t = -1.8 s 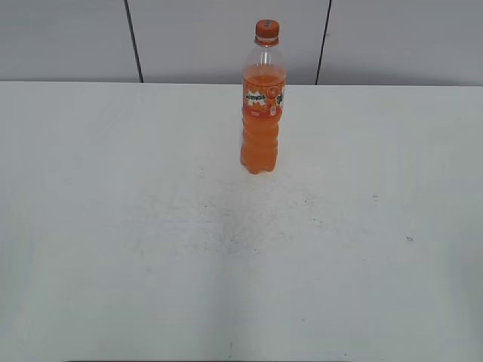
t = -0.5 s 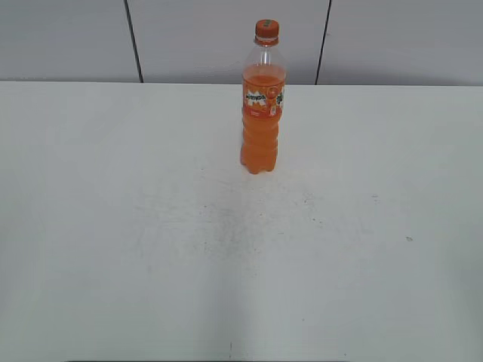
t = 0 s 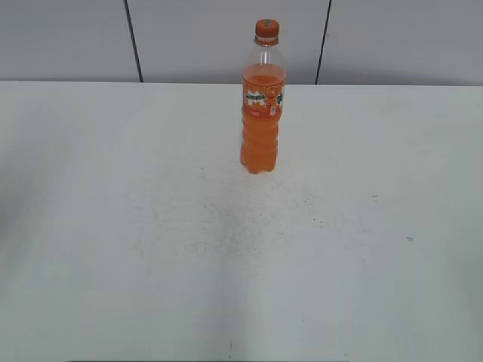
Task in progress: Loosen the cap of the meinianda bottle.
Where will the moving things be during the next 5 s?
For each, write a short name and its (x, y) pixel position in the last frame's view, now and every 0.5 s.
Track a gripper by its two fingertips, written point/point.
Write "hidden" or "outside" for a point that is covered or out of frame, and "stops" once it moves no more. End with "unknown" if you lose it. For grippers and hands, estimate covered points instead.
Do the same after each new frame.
orange Mirinda soda bottle: (263, 104) (263, 104) (263, 104) (263, 104) (263, 104) (263, 104) (263, 106) (260, 113) (246, 129) (246, 151) (245, 158)
orange bottle cap: (267, 29) (267, 29) (267, 29) (267, 29) (267, 29) (267, 29) (268, 30) (266, 34) (245, 45) (248, 74) (246, 83)
robot's left gripper: outside (48, 35)/(80, 48) (154, 96)/(170, 116) (197, 88)/(208, 114) (242, 97)/(250, 119) (275, 104)/(284, 124) (276, 107)/(283, 121) (274, 113)/(280, 129) (261, 135)/(268, 156) (259, 159)/(267, 180) (258, 159)/(266, 180)

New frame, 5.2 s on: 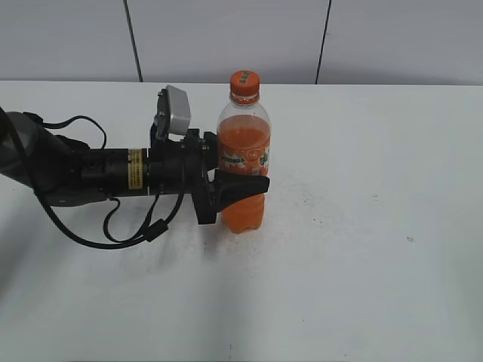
robot's right gripper: outside outside outside outside outside outside (324, 31)/(370, 42) (236, 45)/(282, 54) (224, 72)/(268, 78) (225, 80)/(265, 84) (231, 82)/(257, 84)

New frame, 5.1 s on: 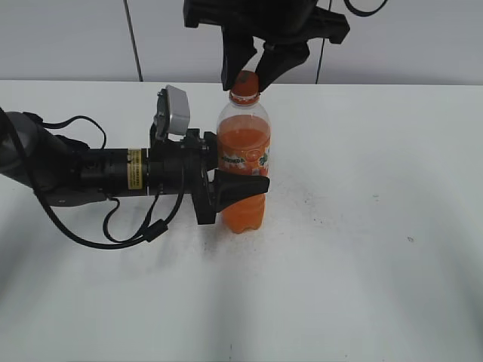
orange bottle cap: (244, 83) (244, 84) (244, 84) (264, 66) (299, 37) (356, 101) (413, 166) (441, 208) (432, 220) stops
robot's right gripper: (231, 82)/(256, 84) (233, 89)/(248, 77) (242, 94)/(243, 75) (244, 80)/(245, 60) (288, 41)/(301, 24) (385, 99)/(404, 94) (443, 184)/(463, 183) (429, 216)/(448, 216) (418, 218)/(452, 220) (420, 175)/(458, 178) (425, 149)/(465, 153)

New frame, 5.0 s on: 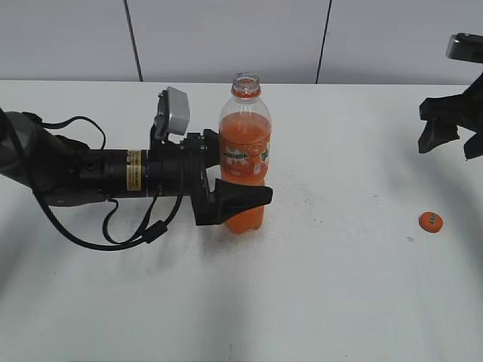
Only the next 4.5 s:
robot's left gripper: (257, 159)/(268, 189) (258, 121)/(269, 154) (250, 21)/(266, 61) outside outside/(33, 118) outside outside stops
robot's right gripper: (425, 149)/(465, 153) (421, 150)/(460, 156) (445, 100)/outside outside outside outside outside stops

